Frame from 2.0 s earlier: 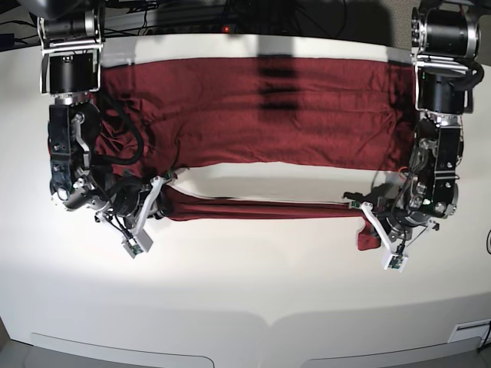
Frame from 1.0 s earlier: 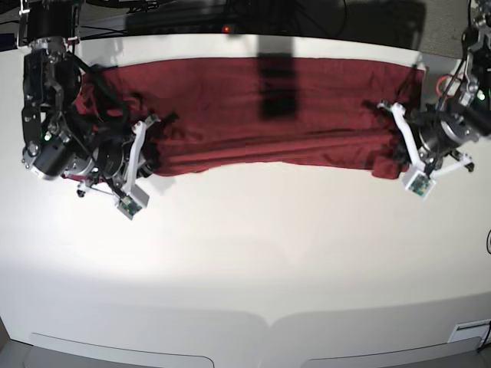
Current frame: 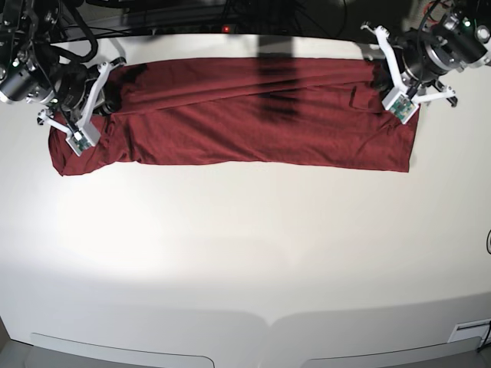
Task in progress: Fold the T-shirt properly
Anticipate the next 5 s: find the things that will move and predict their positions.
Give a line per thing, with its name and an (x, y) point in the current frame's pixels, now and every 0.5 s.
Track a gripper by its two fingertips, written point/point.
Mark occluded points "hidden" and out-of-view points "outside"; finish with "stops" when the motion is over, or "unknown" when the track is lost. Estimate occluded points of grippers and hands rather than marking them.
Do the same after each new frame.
dark red T-shirt: (232, 114) (232, 114) (232, 114) (232, 114) (232, 113) (232, 113) (232, 113) (232, 114) (232, 116) (234, 125) (237, 147)
robot's left gripper: (380, 87)/(379, 86) (392, 131)/(391, 130) (392, 133)/(391, 133) (379, 138)/(378, 138) (378, 139)/(377, 138) (388, 139)/(368, 136) (420, 142)/(399, 139) (411, 173)/(389, 171) (383, 157)/(362, 155) (380, 149)/(361, 148) (380, 176)/(361, 174)
robot's right gripper: (114, 116)/(112, 118) (123, 116)/(121, 117) (143, 116)/(141, 117) (164, 118)/(162, 119) (166, 117)/(164, 118) (174, 111)/(156, 120) (165, 110)/(146, 118) (162, 139)/(144, 146) (161, 152)/(142, 158) (168, 155)/(152, 158) (169, 187)/(154, 187)

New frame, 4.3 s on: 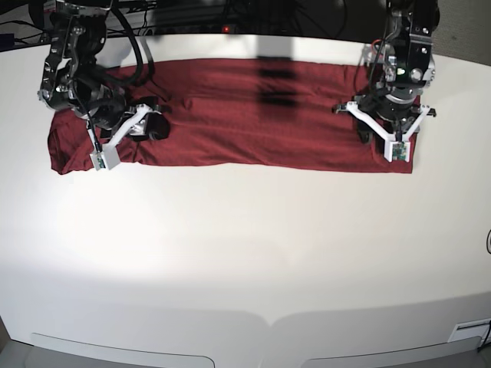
dark red T-shirt: (232, 117) (236, 138) (239, 159) stops
robot's left gripper: (379, 136)/(360, 134) (379, 169)/(361, 167) (382, 187)/(363, 185) (387, 222)/(366, 220) (403, 216)/(367, 211) (426, 216)/(391, 206) (463, 208)/(435, 198) (442, 182)/(423, 184) (421, 162)/(403, 164) (413, 164)/(398, 168) (397, 167)/(381, 171)
robot's right gripper: (167, 143)/(150, 147) (170, 179)/(155, 180) (163, 204)/(147, 206) (164, 207)/(147, 210) (164, 206)/(147, 209) (163, 208)/(146, 211) (159, 189)/(139, 199) (170, 137)/(149, 151) (173, 129)/(150, 144) stops

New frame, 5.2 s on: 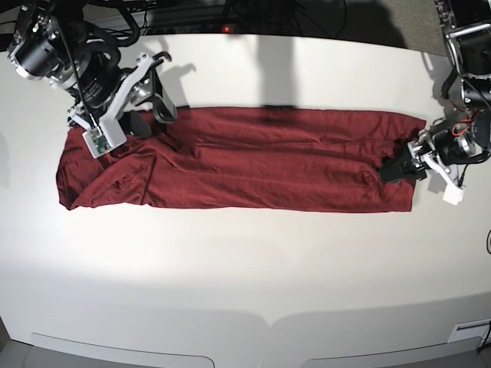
dark red T-shirt: (239, 159) (239, 159) (239, 160) (239, 160) (239, 160) (234, 162) (215, 161) (203, 161) (195, 161) (188, 160) (186, 159)
robot's left gripper: (399, 166)/(383, 170) (397, 163)/(392, 165) (398, 167)/(385, 172) (388, 167)/(382, 168) (389, 171)/(387, 172) (390, 190)/(388, 190) (339, 183)/(336, 183) (288, 190)/(285, 190) (256, 178)/(253, 176) (239, 184)/(230, 181) (201, 173)/(185, 160)

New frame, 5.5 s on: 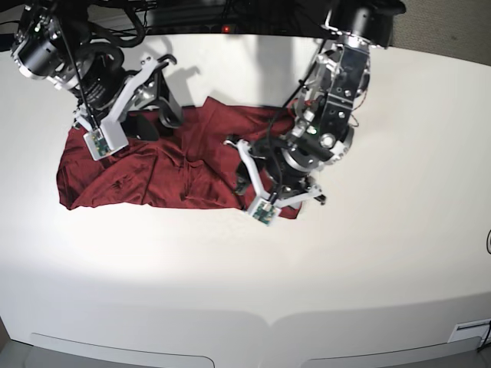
dark red T-shirt: (186, 159) (197, 167) (244, 186) (258, 191) (258, 191) (258, 191) (259, 190) (263, 190) (282, 186) (297, 180) (309, 173)
robot's left gripper: (257, 200)/(238, 188) (283, 181)/(266, 171) (356, 191)/(339, 182) (352, 190)/(335, 182) (352, 190)/(335, 182) (352, 190)/(335, 182) (352, 190)/(335, 181) (352, 190)/(335, 181) (352, 189)/(335, 180) (359, 197)/(342, 187) (427, 208)/(409, 198)
robot's right gripper: (181, 131)/(158, 147) (183, 131)/(160, 146) (177, 140)/(154, 154) (168, 204)/(137, 215) (148, 213)/(122, 215) (130, 228)/(106, 225) (165, 225)/(144, 219) (175, 215)/(161, 212) (200, 233)/(200, 233) (281, 228)/(280, 229) (326, 236)/(325, 236)

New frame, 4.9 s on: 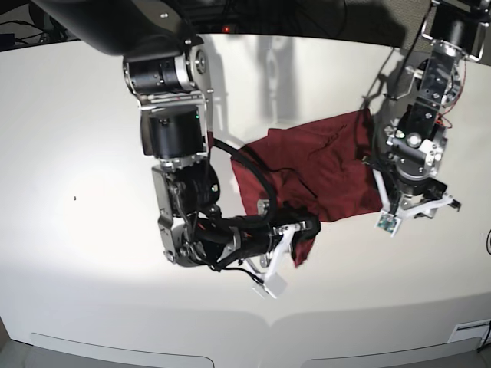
dark red T-shirt: (308, 175) (311, 169) (323, 165) (326, 162) (328, 161) (328, 161) (329, 159) (330, 155) (331, 152) (322, 140) (325, 144)
robot's left gripper: (416, 212)/(398, 202) (409, 173)/(391, 164) (412, 171)/(394, 162) (419, 175)/(401, 166) (423, 182)/(405, 174) (374, 196)/(352, 191) (361, 150)/(341, 145) (390, 165)/(372, 157) (373, 180)/(356, 170) (365, 180)/(348, 170) (371, 211)/(354, 201)
robot's right gripper: (320, 241)/(319, 241) (357, 206)/(356, 207) (383, 174)/(382, 175) (405, 174)/(397, 185) (405, 198)/(396, 209) (342, 229)/(331, 239) (336, 218)/(325, 227) (318, 179)/(309, 189) (302, 133)/(293, 144) (295, 103)/(287, 116) (296, 134)/(287, 149)

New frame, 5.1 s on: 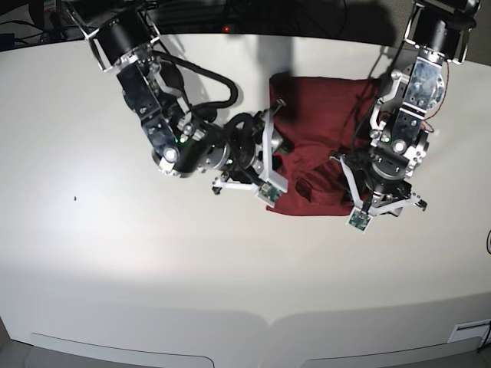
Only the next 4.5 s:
dark red T-shirt: (326, 146) (326, 146) (325, 147) (324, 148) (321, 151) (317, 156) (315, 160) (311, 164) stops
robot's left gripper: (371, 210)/(354, 200) (373, 206)/(356, 196) (373, 206)/(356, 196) (373, 205)/(356, 195) (373, 205)/(356, 195) (374, 208)/(357, 198) (380, 235)/(362, 225) (376, 237)/(358, 227) (302, 239)/(282, 229) (293, 214)/(273, 205)
robot's right gripper: (300, 152)/(291, 167) (315, 204)/(303, 215) (323, 201)/(321, 203) (314, 211)/(314, 212) (293, 224)/(293, 224) (296, 227)/(282, 238) (283, 248)/(265, 260) (285, 266)/(266, 270) (239, 254)/(221, 263) (208, 182)/(191, 194)

